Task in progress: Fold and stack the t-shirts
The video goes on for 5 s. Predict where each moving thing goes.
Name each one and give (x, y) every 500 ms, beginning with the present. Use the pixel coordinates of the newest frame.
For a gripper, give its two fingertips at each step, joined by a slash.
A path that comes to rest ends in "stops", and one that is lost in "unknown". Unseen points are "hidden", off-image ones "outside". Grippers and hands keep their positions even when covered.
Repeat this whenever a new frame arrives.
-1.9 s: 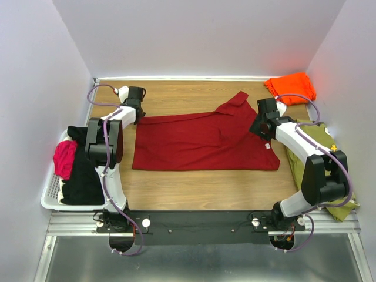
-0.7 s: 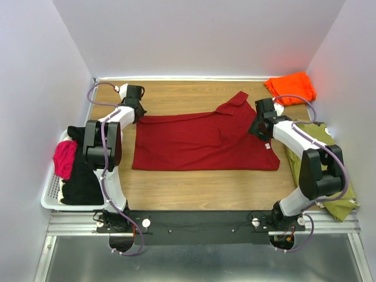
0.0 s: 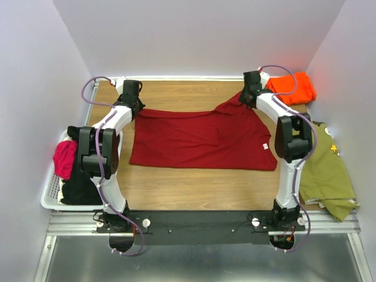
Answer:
robot's left gripper: (136, 107)/(136, 107) (136, 108)/(136, 108) (136, 108)/(136, 108) (136, 109)/(136, 109) (137, 106)/(137, 106) (137, 103)/(137, 103) (137, 103)/(137, 103) (136, 114)/(136, 114) (135, 117)/(135, 117) (136, 130)/(136, 130) (135, 133)/(141, 129)
robot's right gripper: (243, 100)/(250, 103) (243, 89)/(250, 91) (244, 95)/(250, 97) (245, 96)/(245, 96) (253, 89)/(253, 89) (259, 82)/(259, 82) (264, 89)/(264, 89) (269, 106)/(269, 106) (274, 114)/(274, 114) (273, 133)/(273, 133) (272, 144)/(272, 145)

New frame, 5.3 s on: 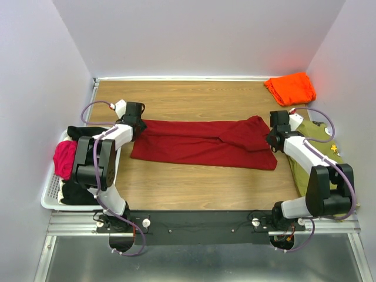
robot's left gripper: (133, 132)/(141, 127) (148, 126)/(155, 123) (161, 129)/(167, 127) (162, 130)/(168, 128) (166, 129)/(171, 128) (173, 129)/(179, 128) stops
robot's right gripper: (273, 141)/(274, 142) (256, 139)/(257, 140) (237, 145)/(245, 149) (240, 143)/(240, 143) (242, 137)/(242, 137) (240, 123)/(242, 123) (237, 114)/(240, 114) (238, 111)/(241, 112) (235, 118)/(238, 119) (233, 121)/(235, 122) (232, 122)/(233, 122)

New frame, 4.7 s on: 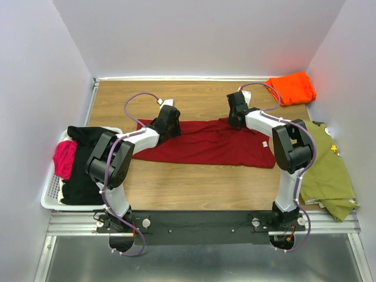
robot's left gripper: (175, 131)/(180, 130) (175, 131)/(180, 130) (175, 131)/(180, 130) (175, 131)/(180, 130) (175, 130)/(180, 129) (175, 130)/(180, 129) (184, 131)/(190, 131) (215, 125)/(222, 127) (224, 134)/(231, 137) (224, 135)/(230, 137) (222, 138)/(228, 140)
robot's right gripper: (232, 122)/(234, 123) (232, 122)/(232, 122) (236, 116)/(236, 116) (238, 133)/(238, 133) (231, 151)/(231, 151) (239, 143)/(245, 146) (263, 141)/(268, 143) (261, 141)/(263, 142) (256, 130)/(257, 131) (251, 129)/(252, 130) (253, 126)/(257, 129)

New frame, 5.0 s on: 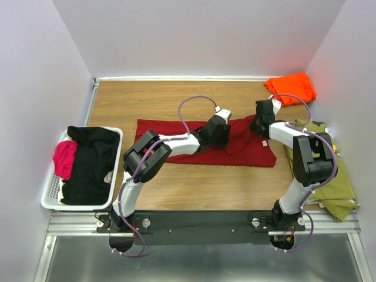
robot's right gripper: (253, 126)/(257, 128) (252, 130)/(255, 131) (253, 131)/(253, 131) (251, 133)/(255, 135) (252, 134)/(254, 135) (253, 136)/(254, 137) (249, 133)/(254, 135) (249, 134)/(253, 136) (251, 133)/(254, 134) (252, 134)/(252, 134) (260, 133)/(260, 133)

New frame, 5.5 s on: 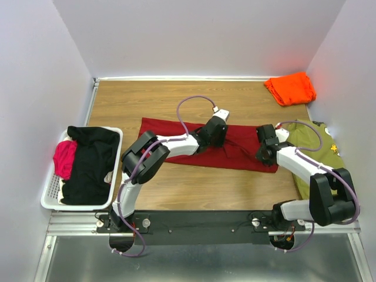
robot's left gripper: (217, 137)/(223, 139) (214, 137)/(221, 139) (225, 153)/(232, 156) (226, 156)/(233, 159) (229, 156)/(231, 157) (226, 154)/(226, 154) (229, 156)/(229, 156) (223, 161)/(225, 162) (216, 155)/(222, 157) (224, 139)/(230, 140) (217, 133)/(222, 134)
robot's right gripper: (261, 158)/(263, 159) (262, 152)/(266, 155) (262, 152)/(266, 154) (262, 152)/(266, 154) (262, 152)/(266, 154) (262, 152)/(266, 154) (262, 152)/(266, 154) (263, 153)/(266, 155) (263, 152)/(266, 154) (256, 137)/(259, 138) (250, 127)/(253, 128)

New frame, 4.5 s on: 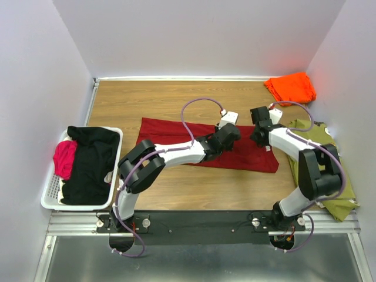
dark red t-shirt: (206, 146) (207, 141) (207, 136) stops
robot's left gripper: (225, 139)/(230, 141) (218, 133)/(223, 134) (218, 125)/(223, 126) (215, 126)/(220, 127) (215, 123)/(219, 124) (212, 124)/(217, 125) (209, 123)/(214, 124) (208, 122)/(212, 123) (205, 120)/(210, 121) (188, 125)/(193, 126) (175, 144)/(179, 144)
robot's right gripper: (257, 138)/(260, 140) (250, 128)/(253, 129) (250, 115)/(253, 117) (262, 111)/(266, 113) (260, 134)/(264, 136) (257, 136)/(259, 137) (258, 137)/(258, 137) (264, 136)/(264, 136) (265, 151)/(265, 151) (264, 143)/(269, 146) (254, 132)/(259, 135)

